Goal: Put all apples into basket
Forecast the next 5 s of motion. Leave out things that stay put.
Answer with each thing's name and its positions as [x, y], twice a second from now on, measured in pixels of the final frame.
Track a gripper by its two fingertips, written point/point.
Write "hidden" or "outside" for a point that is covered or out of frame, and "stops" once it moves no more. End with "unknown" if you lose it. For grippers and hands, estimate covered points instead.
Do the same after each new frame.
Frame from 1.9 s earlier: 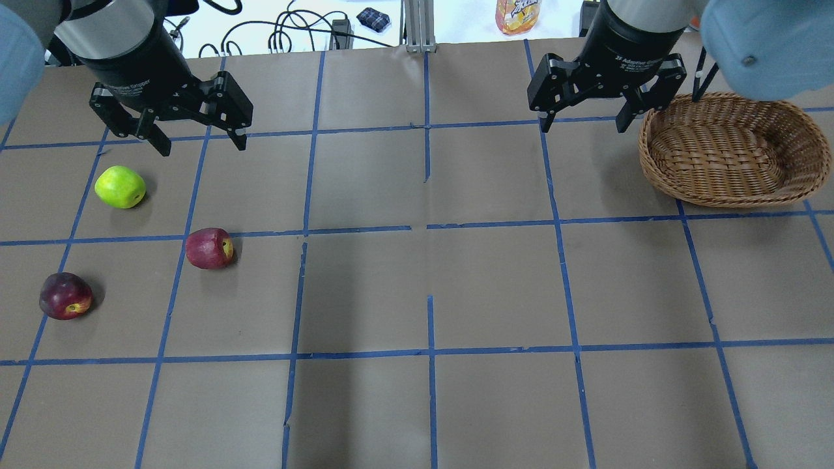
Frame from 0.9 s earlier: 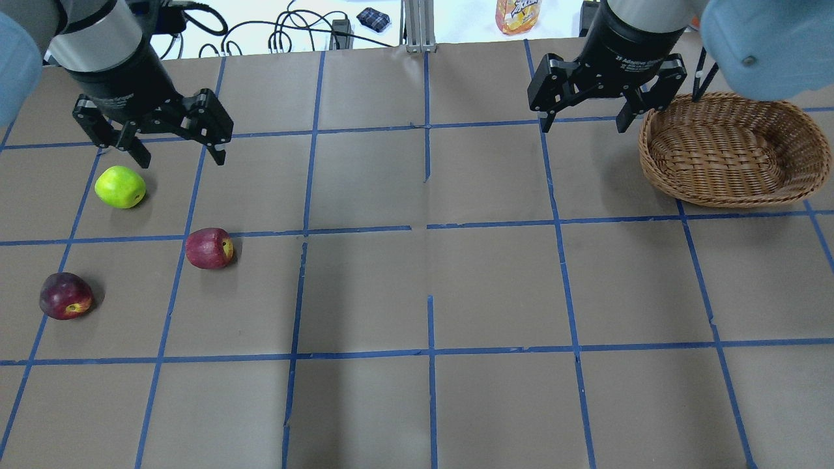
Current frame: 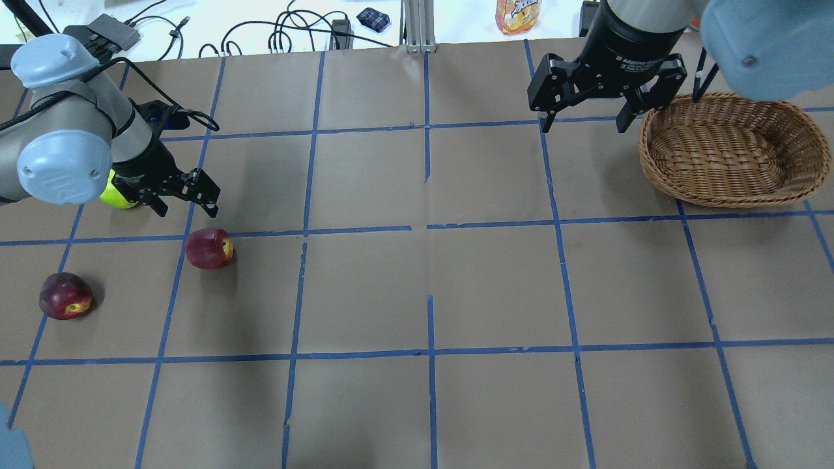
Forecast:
red apple: [210, 249] [210, 249] [210, 249] [225, 240] [278, 208] [353, 189] [409, 200] [419, 206] stops
robot's left gripper: [166, 212]/[212, 212] [172, 235]/[216, 232] [181, 248]/[225, 241] [190, 246]/[225, 241] [248, 207]/[280, 202] [363, 189]/[395, 179] [405, 206]/[437, 200] [357, 184]/[404, 175] [196, 153]/[245, 149] outside/[48, 210] outside/[38, 245]
robot's right gripper: [546, 126]/[616, 127] [546, 124]/[616, 125] [544, 124]/[613, 125] [544, 125]/[613, 125] [544, 127]/[613, 128] [544, 128]/[613, 129] [544, 128]/[613, 129] [541, 131]/[608, 131] [483, 132]/[543, 132] [396, 165]/[448, 166] [388, 188]/[436, 188]

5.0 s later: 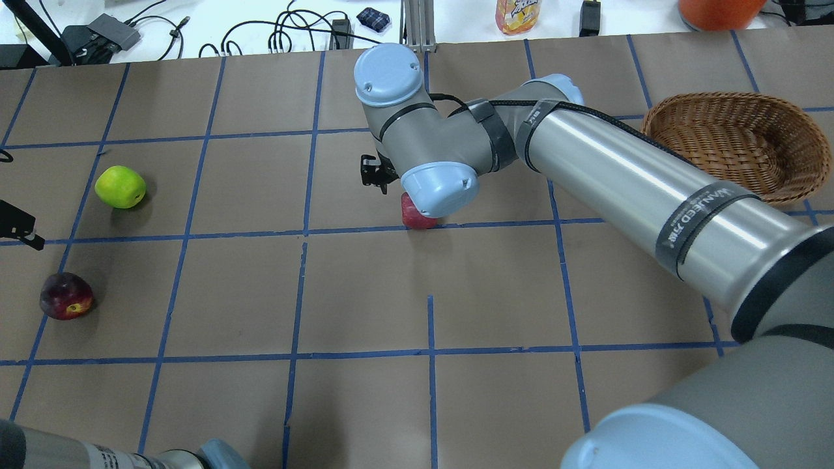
red apple: [418, 208] [418, 208] [418, 208] [420, 200] [474, 165] [583, 141] [759, 150] [795, 156] [790, 161] stops
dark red apple: [65, 296] [65, 296] [65, 296] [65, 296] [65, 296] [64, 294] [92, 268] [202, 229] [317, 218] [398, 212] [420, 218]
robot's left gripper: outside/[38, 245] [6, 272]/[54, 253] [28, 286]/[75, 265] [34, 293]/[81, 273] [35, 299]/[81, 280] [38, 299]/[78, 284] [50, 268]/[93, 256] [189, 221]/[228, 211] [313, 196]/[353, 192] [383, 207]/[422, 203] [403, 214]/[445, 209]
robot's right gripper: [388, 188]/[436, 188] [393, 195]/[440, 192] [396, 203]/[439, 201] [404, 195]/[436, 194] [486, 148]/[523, 149] [637, 120]/[677, 123] [747, 148]/[784, 151] [775, 148]/[809, 149] [770, 145]/[816, 146] [733, 143]/[779, 142] [649, 136]/[698, 136]

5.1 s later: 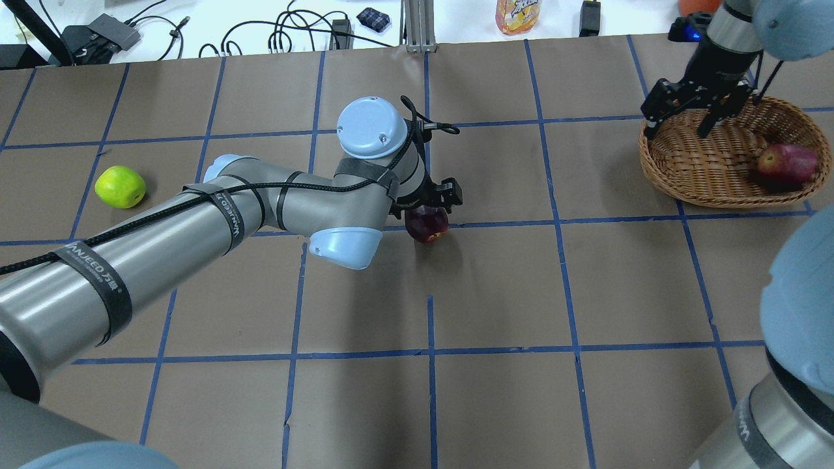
dark red apple: [426, 220] [430, 214] [431, 215] [429, 216] [424, 217] [419, 218] [474, 193] [571, 148] [660, 139] [739, 154] [739, 164]
green apple: [120, 186] [120, 186] [120, 186] [120, 186] [120, 186] [120, 186] [119, 182] [119, 176] [140, 157] [286, 148] [391, 171]
robot's left gripper: [396, 210]/[443, 204] [324, 169]/[374, 160] [154, 151]/[202, 149] [70, 167]/[112, 178] [79, 167]/[115, 184] [94, 172]/[123, 193] [104, 181]/[131, 201] [102, 168]/[126, 184] [166, 151]/[194, 161] [294, 148]/[328, 146] [388, 174]/[423, 167]
robot's right gripper: [622, 138]/[672, 138] [527, 160]/[578, 162] [439, 197]/[487, 195] [415, 207]/[460, 204] [396, 222]/[441, 219] [394, 229]/[435, 225] [427, 194]/[468, 194] [563, 144]/[606, 148] [673, 139]/[715, 139] [722, 153]/[760, 151] [728, 155]/[774, 152]

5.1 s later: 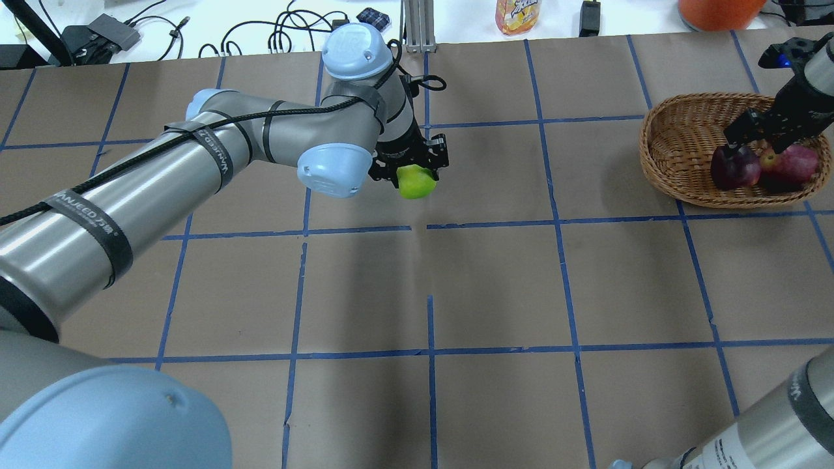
dark red apple: [735, 167] [728, 172] [716, 174] [705, 175] hidden [705, 175] stops
green apple: [416, 180] [424, 203] [428, 207] [429, 203] [429, 203] [429, 204] [432, 203] [484, 172] [599, 144] [677, 145] [721, 161]
robot's left gripper: [399, 183]/[434, 176] [406, 198]/[451, 189] [333, 160]/[381, 155] [211, 137]/[268, 133] [174, 141]/[239, 138] [172, 156]/[240, 154] [165, 150]/[233, 144] [152, 150]/[218, 147] [160, 152]/[226, 149] stops
robot's right gripper: [727, 152]/[773, 149] [669, 143]/[717, 138] [565, 152]/[614, 147] [431, 180]/[479, 179] [396, 193]/[443, 191] [405, 201]/[450, 197] [410, 207]/[449, 204] [448, 176]/[488, 175] [585, 140]/[628, 143] [708, 148]/[751, 148] [744, 155]/[787, 153]

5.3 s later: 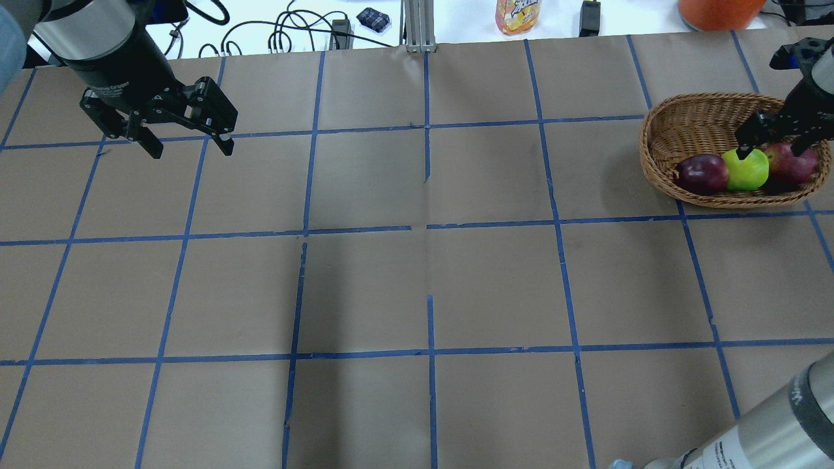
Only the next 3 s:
robot's right gripper: [742, 155]/[793, 152] [714, 150]/[765, 147] [592, 145]/[649, 140] [541, 137]/[608, 135] [547, 137]/[617, 135] [562, 135]/[634, 133] [567, 135]/[640, 133]

